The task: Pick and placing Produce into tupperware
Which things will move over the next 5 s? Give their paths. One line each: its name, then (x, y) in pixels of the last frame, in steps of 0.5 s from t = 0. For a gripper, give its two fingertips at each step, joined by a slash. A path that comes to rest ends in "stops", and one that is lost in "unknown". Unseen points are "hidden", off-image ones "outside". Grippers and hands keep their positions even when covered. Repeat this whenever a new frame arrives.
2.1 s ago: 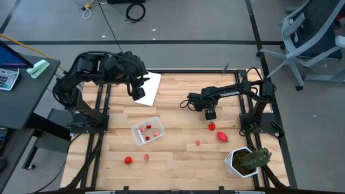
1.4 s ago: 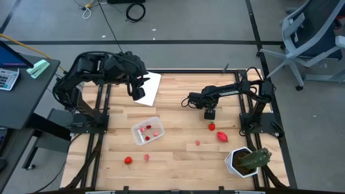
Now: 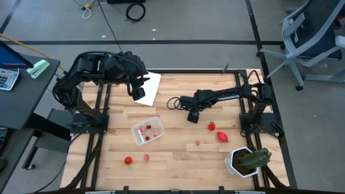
green toy fruit: hidden (158, 121) (146, 125) hidden hidden (153, 126) stops
red toy strawberry: (212, 126) (212, 126) (212, 126) (212, 126) (212, 126) (212, 126) hidden hidden hidden (163, 119) (162, 117)
robot's left gripper: (148, 74)/(150, 79) (149, 74)/(151, 79) (156, 76)/(158, 81) (157, 77)/(159, 82) (155, 79)/(156, 83) (155, 79)/(156, 83) (155, 78)/(157, 83) (155, 78)/(157, 83) (157, 78)/(158, 82) (160, 76)/(161, 81) (159, 76)/(161, 81)
robot's right gripper: (193, 112)/(195, 104) (156, 127)/(156, 118) (145, 130)/(146, 122) (146, 130)/(147, 120) (173, 126)/(175, 116) (199, 123)/(205, 116) (206, 124)/(214, 119) (207, 123)/(212, 119) (208, 120)/(208, 120) (172, 116)/(172, 116) (165, 119)/(165, 118)

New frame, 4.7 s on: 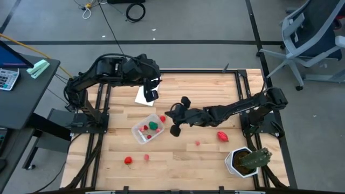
red toy strawberry: (163, 119) (161, 115) (160, 112) (158, 111) hidden hidden hidden hidden hidden (147, 136) (147, 136)
robot's right gripper: (165, 113)/(165, 113) (166, 116)/(168, 112) (165, 112)/(166, 103) (159, 113)/(159, 105) (153, 117)/(152, 109) (154, 113)/(154, 109) (152, 108)/(152, 108) (135, 132)/(135, 131) (135, 128)/(135, 128) (136, 133)/(136, 132) (139, 133)/(139, 132)

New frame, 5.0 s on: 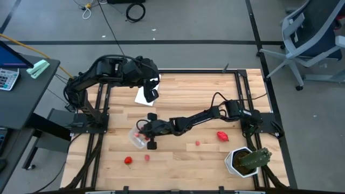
robot's left gripper: (157, 78)/(159, 82) (157, 78)/(159, 82) (150, 103)/(149, 108) (125, 136)/(124, 141) (127, 161)/(125, 165) (126, 163)/(124, 166) (128, 162)/(126, 166) (130, 162)/(128, 166) (134, 162)/(133, 165) stops
robot's right gripper: (139, 133)/(139, 132) (142, 134)/(142, 132) (166, 134)/(166, 130) (187, 127)/(189, 122) (189, 130)/(191, 125) stops

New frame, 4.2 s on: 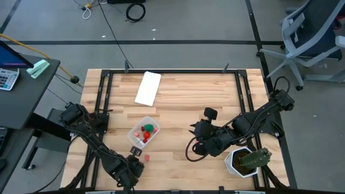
robot's left gripper: (136, 164)/(135, 167) (135, 163)/(134, 166) (134, 162)/(133, 166) (133, 161)/(133, 162) (139, 140)/(139, 140) (144, 134)/(144, 134) (142, 134)/(142, 134) (144, 134)/(144, 135) (142, 133)/(142, 135) (145, 132)/(145, 137) (147, 133)/(147, 136)
robot's right gripper: (189, 130)/(191, 126) (189, 130)/(191, 126) (189, 130)/(191, 126) (189, 130)/(191, 126) (189, 130)/(191, 125) (189, 130)/(191, 125) (189, 130)/(191, 125) (189, 130)/(191, 125) (189, 130)/(191, 125) (187, 128)/(188, 123) (199, 134)/(202, 125)

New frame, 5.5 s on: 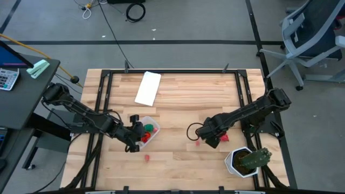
large pink-red toy fruit: (223, 137) (224, 137) (228, 136) (228, 138) (227, 139) (225, 138) (186, 132) (164, 132) (142, 131) stops
robot's left gripper: (147, 134)/(147, 135) (147, 134)/(147, 135) (147, 134)/(147, 135) (147, 134)/(147, 135) (147, 134)/(147, 135) (147, 134)/(147, 135) (148, 118)/(148, 119) (136, 81)/(136, 82) (133, 83)/(133, 84) stops
robot's right gripper: (217, 137)/(222, 128) (218, 138)/(223, 129) (224, 140)/(230, 132) (224, 142)/(230, 133) (225, 143)/(231, 136) (223, 139)/(227, 133) (185, 136)/(188, 129) (151, 127)/(153, 120) (139, 135)/(141, 126) (137, 137)/(138, 127) (174, 140)/(175, 130)

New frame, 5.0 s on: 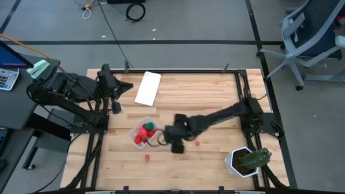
small pink raspberry: (197, 143) hidden hidden hidden hidden hidden hidden (154, 130) stops
robot's left gripper: (133, 85)/(134, 86) (133, 85)/(133, 86) (133, 85)/(133, 86) (133, 85)/(133, 87) (133, 85)/(133, 87) (134, 85)/(134, 86) (138, 87)/(139, 89) (140, 85)/(141, 87) stops
robot's right gripper: (171, 139)/(172, 130) (188, 144)/(191, 136) (193, 144)/(197, 137) (194, 144)/(199, 138) (195, 142)/(197, 140) (173, 140)/(173, 139) (150, 127)/(151, 126) (152, 130)/(153, 125) (152, 154)/(151, 146) (144, 162)/(143, 154) (147, 161)/(146, 153)

